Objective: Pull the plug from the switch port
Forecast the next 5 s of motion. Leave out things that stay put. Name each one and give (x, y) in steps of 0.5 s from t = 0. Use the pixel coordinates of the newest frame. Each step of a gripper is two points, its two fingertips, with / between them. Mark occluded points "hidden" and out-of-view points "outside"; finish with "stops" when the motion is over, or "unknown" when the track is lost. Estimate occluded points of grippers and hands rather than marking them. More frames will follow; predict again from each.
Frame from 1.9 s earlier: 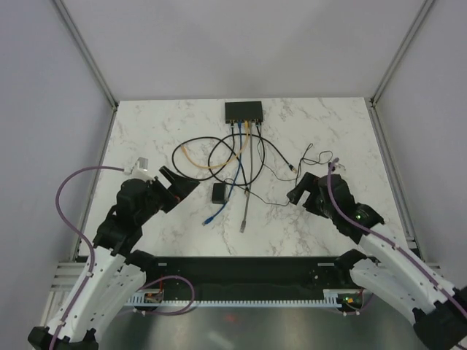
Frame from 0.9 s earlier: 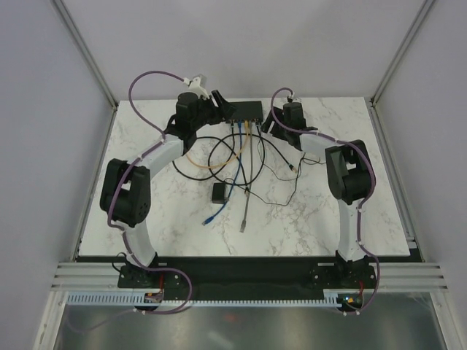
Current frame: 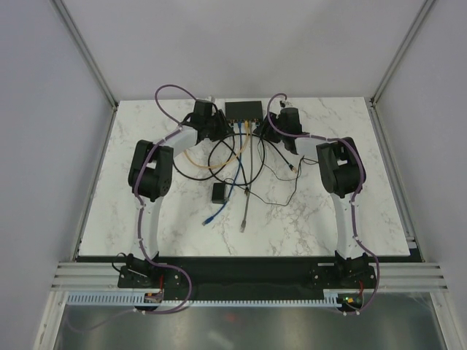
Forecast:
black network switch: (244, 112) (244, 112) (243, 113) (242, 118) (240, 123) stops
black power adapter with thin cord: (220, 192) (220, 192) (219, 192) (216, 195) (215, 199) stops
yellow ethernet cable: (220, 163) (220, 163) (222, 163) (225, 169) (227, 174) stops
grey ethernet cable: (251, 178) (251, 178) (252, 179) (254, 186) (257, 191) stops
black ethernet cable: (207, 158) (207, 158) (207, 159) (206, 165) (204, 169) stops
black ethernet cable: (247, 155) (247, 155) (246, 156) (245, 161) (244, 165) stops
robot's left gripper: (227, 136)/(234, 133) (231, 138)/(234, 136) (233, 139)/(233, 139) (233, 146)/(233, 146) (235, 153)/(235, 153) (227, 153)/(237, 148) (238, 115)/(245, 113) (239, 128)/(247, 126) (238, 128)/(246, 129) (236, 126)/(243, 129) (237, 129)/(246, 132)
robot's right gripper: (254, 132)/(262, 134) (255, 134)/(260, 135) (258, 136)/(258, 136) (258, 142)/(258, 142) (259, 146)/(259, 146) (257, 147)/(263, 149) (260, 133)/(270, 135) (261, 133)/(268, 135) stops

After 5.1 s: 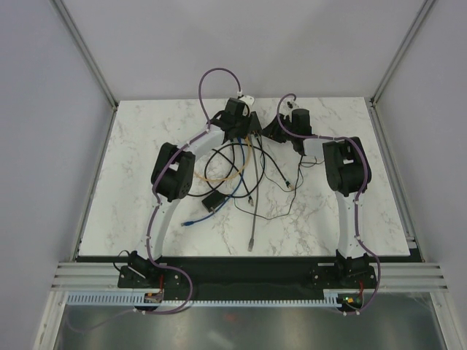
robot's right gripper: (261, 132)/(264, 134) (260, 135)/(262, 136) (259, 135)/(262, 136) (260, 136)/(261, 136) (260, 136)/(260, 136) (260, 136)/(260, 136) (264, 140)/(264, 140) (264, 140)/(264, 140) (263, 140)/(263, 140) (262, 140)/(262, 140) (264, 147)/(264, 147)

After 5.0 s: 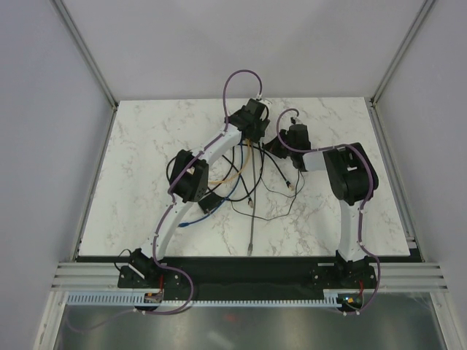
black power adapter with thin cord: (210, 203) (208, 204) (208, 204) (208, 204) (208, 204) (208, 204) (208, 204) (207, 204) (206, 204) (224, 181) (271, 139)
robot's left gripper: (240, 129)/(253, 136) (230, 132)/(245, 137) (221, 125)/(237, 127) (192, 125)/(207, 122) (199, 123)/(213, 121) stops
robot's right gripper: (264, 147)/(264, 147) (274, 130)/(274, 130) (252, 143)/(252, 143) (227, 185)/(227, 185) (224, 201)/(232, 198) (230, 205)/(241, 198) (226, 205)/(236, 197) (227, 204)/(231, 201) (227, 198)/(227, 198) (228, 174)/(228, 174) (280, 121)/(280, 121)

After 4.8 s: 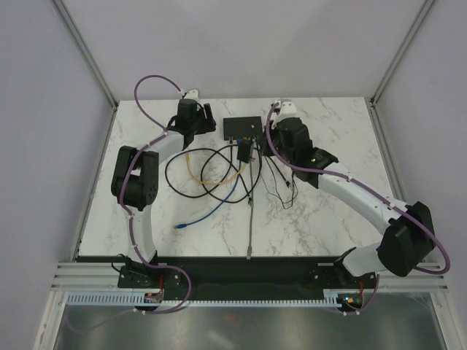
black power adapter with thin cord: (245, 151) (324, 115) (340, 123) (342, 136) (346, 138) stops
robot's left gripper: (201, 125)/(214, 123) (201, 125)/(214, 123) (201, 125)/(214, 123) (201, 124)/(215, 122) (201, 124)/(215, 122) (201, 125)/(215, 123) (201, 125)/(215, 123) (211, 123)/(223, 121) (229, 119)/(240, 119) (238, 119)/(249, 121) (240, 125)/(249, 128)
robot's right gripper: (258, 139)/(258, 139) (336, 94)/(336, 94) (361, 107)/(361, 107) (352, 131)/(352, 131) (362, 134)/(362, 134) (360, 138)/(360, 138) (347, 133)/(359, 140) (289, 114)/(306, 118) (260, 129)/(279, 133) (257, 141)/(268, 146) (259, 141)/(264, 144)

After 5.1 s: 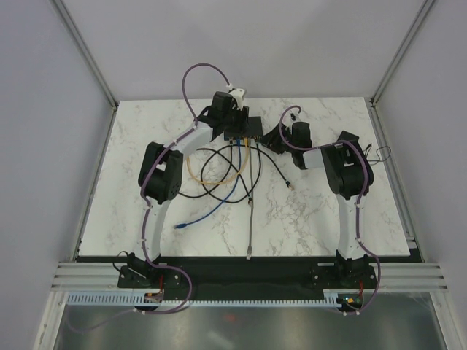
robot's left gripper: (240, 125)/(249, 128) (240, 126)/(248, 128) (242, 129)/(250, 131) (245, 128)/(256, 134) (242, 130)/(249, 135) (243, 130)/(250, 135) (243, 130)/(252, 136) stops

